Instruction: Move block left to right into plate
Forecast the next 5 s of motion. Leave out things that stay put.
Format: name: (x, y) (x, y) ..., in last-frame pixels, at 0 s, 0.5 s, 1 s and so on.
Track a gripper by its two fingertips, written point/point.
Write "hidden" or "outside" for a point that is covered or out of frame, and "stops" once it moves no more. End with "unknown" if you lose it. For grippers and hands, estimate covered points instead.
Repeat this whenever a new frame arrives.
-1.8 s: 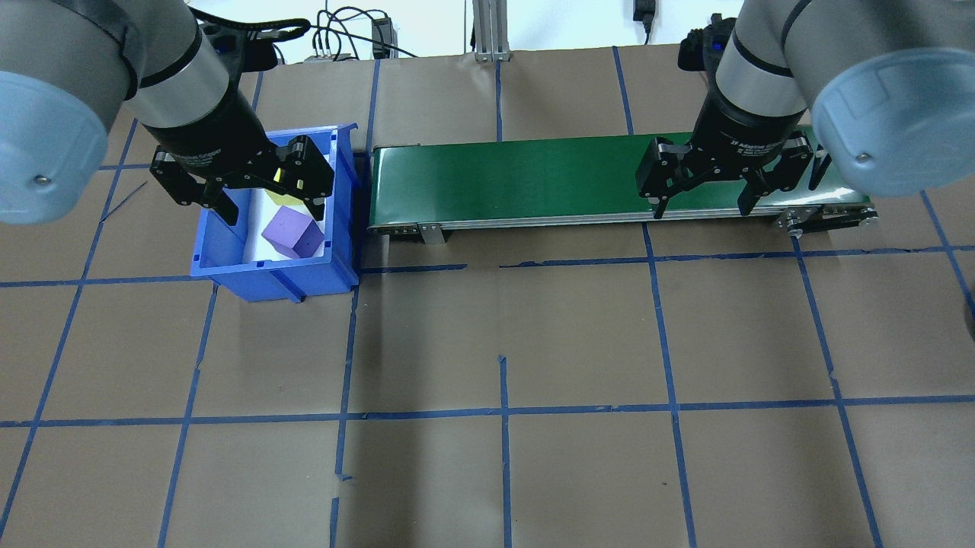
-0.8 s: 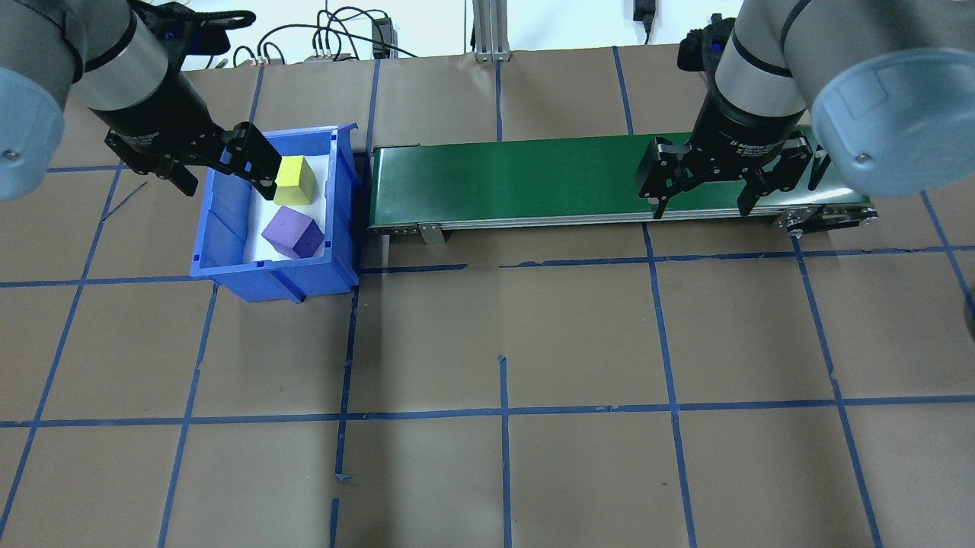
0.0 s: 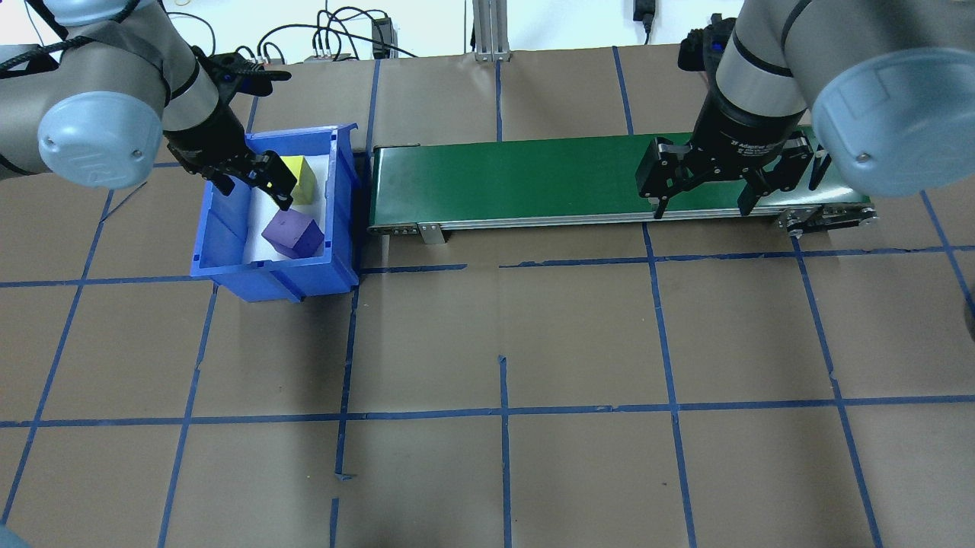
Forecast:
purple cube: (292, 234) (292, 234) (292, 234) (295, 234) (282, 195) (276, 152) (331, 134) (387, 146) (409, 157) (429, 164) (448, 163)
robot's left gripper: (232, 191)/(287, 205) (241, 206)/(290, 220) (264, 237)/(309, 249) (289, 256)/(307, 261) (271, 217)/(290, 222) (261, 179)/(283, 183) (317, 160)/(340, 162) (376, 169)/(400, 171) (370, 174)/(420, 178) (336, 160)/(390, 167) (246, 156)/(301, 163)

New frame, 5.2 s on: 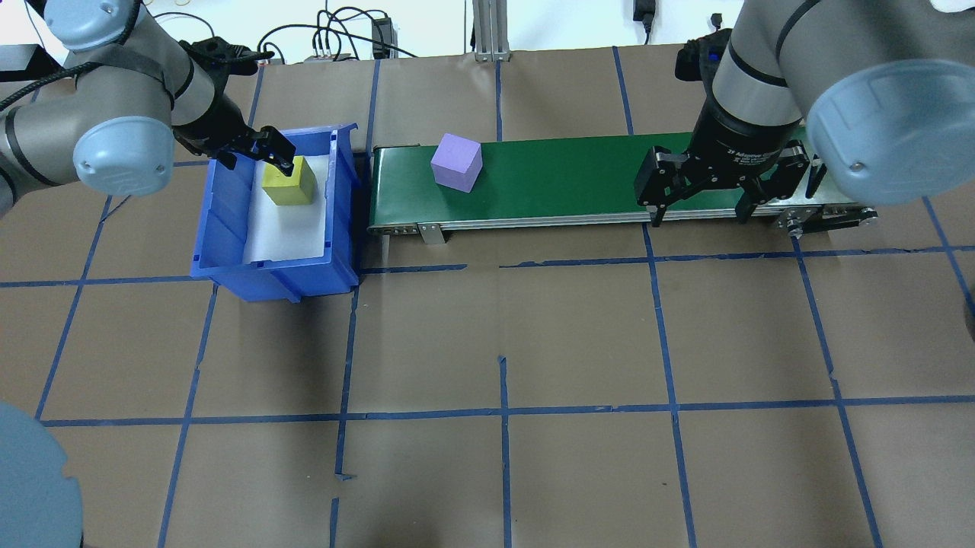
purple cube: (457, 163) (476, 161) (497, 160) (519, 160) (539, 158) (561, 157) (580, 157) (600, 156) (621, 155) (642, 155) (663, 153)
yellow cube: (289, 181) (289, 181) (289, 181) (289, 181) (281, 166) (315, 139) (369, 165) (399, 180) (416, 180) (436, 178) (457, 178)
robot's left gripper: (237, 163)/(290, 170) (256, 176)/(305, 180) (261, 172)/(309, 173) (284, 185)/(306, 184) (277, 171)/(299, 170) (305, 139)/(330, 139) (366, 171)/(390, 169) (375, 180)/(427, 179) (366, 166)/(420, 165) (302, 170)/(365, 166) (196, 222)/(276, 214)
robot's right gripper: (656, 220)/(736, 218) (655, 221)/(736, 219) (655, 222)/(735, 220) (655, 222)/(736, 219) (672, 207)/(752, 209) (746, 156)/(819, 175) (743, 100)/(802, 122) (706, 92)/(754, 126) (697, 95)/(743, 129) (700, 102)/(747, 133) (694, 104)/(740, 133)

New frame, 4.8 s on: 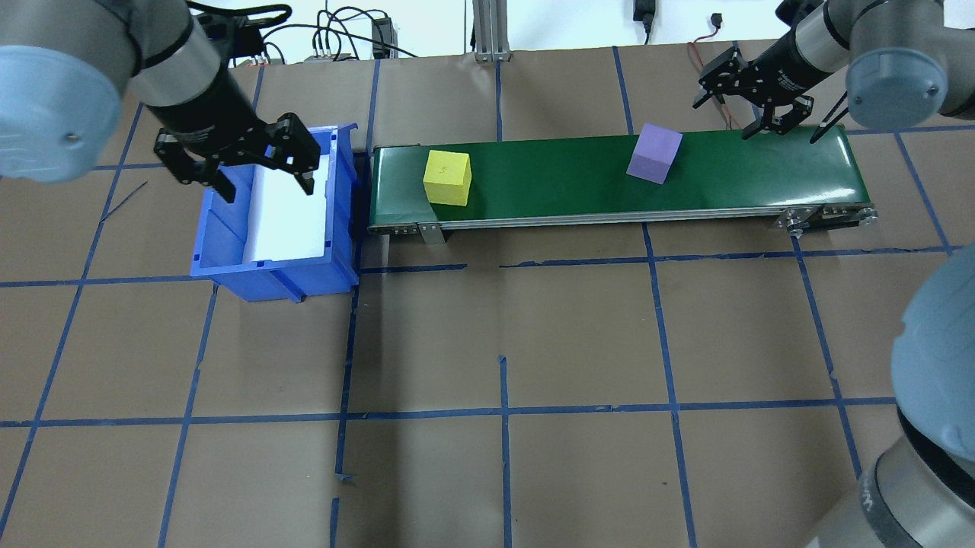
purple cube: (654, 154) (675, 152) (697, 152) (707, 151) (725, 152) (749, 154) (832, 154) hidden hidden hidden hidden
yellow cube: (448, 178) (468, 177) (490, 175) (510, 175) (530, 174) (550, 173) (570, 172) (589, 171) (609, 170) (630, 169) (649, 168)
robot's left gripper: (236, 197)/(309, 190) (191, 239)/(272, 231) (194, 232)/(275, 225) stops
robot's right gripper: (696, 105)/(742, 134) (692, 104)/(737, 134) (688, 105)/(732, 134) (684, 115)/(727, 143) (694, 133)/(730, 152) (728, 149)/(751, 155) (800, 149)/(820, 148) (954, 183)/outside outside outside outside

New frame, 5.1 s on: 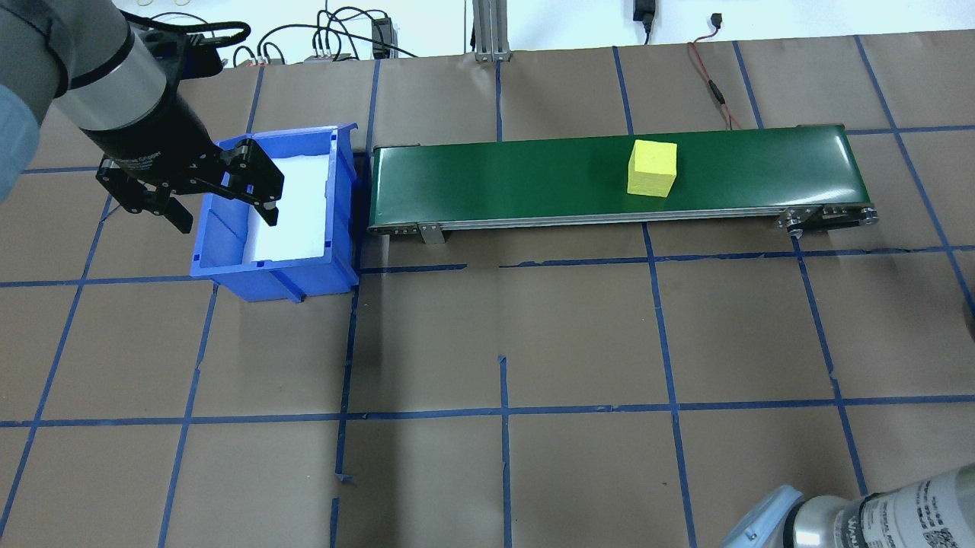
yellow cube: (652, 167) (673, 166) (694, 166) (714, 165) (736, 164) (756, 163) (775, 163) (801, 166) (881, 172) hidden hidden
robot's right gripper: outside outside (859, 145)/(919, 162) (787, 114)/(833, 146) (750, 108)/(791, 143) (740, 125)/(781, 156) (747, 144)/(791, 165) (779, 167)/(796, 172) (853, 177)/(864, 176) outside outside

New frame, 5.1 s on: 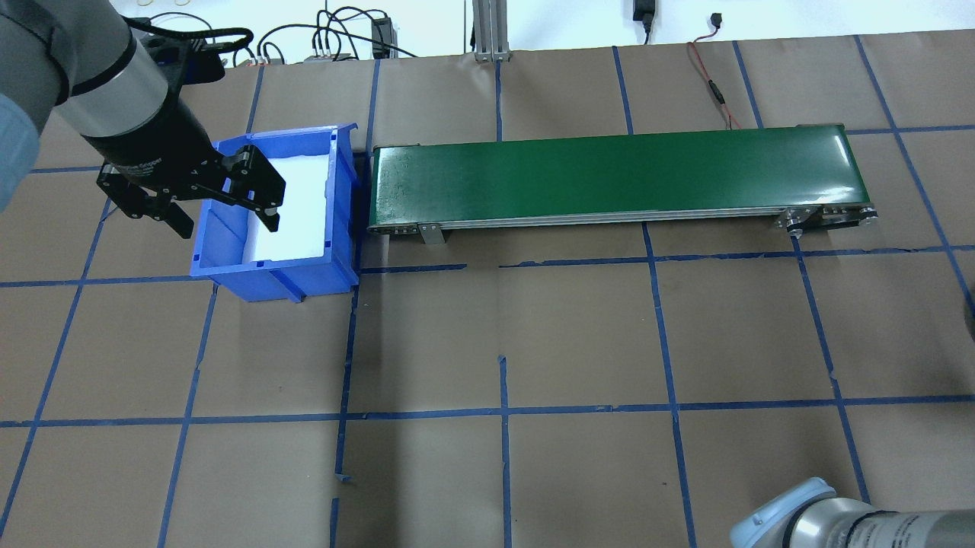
robot's right gripper: outside outside outside outside outside outside (853, 214)/(945, 218) (682, 204)/(776, 199) (676, 188)/(764, 184) (680, 195)/(766, 193) (677, 198)/(762, 195)

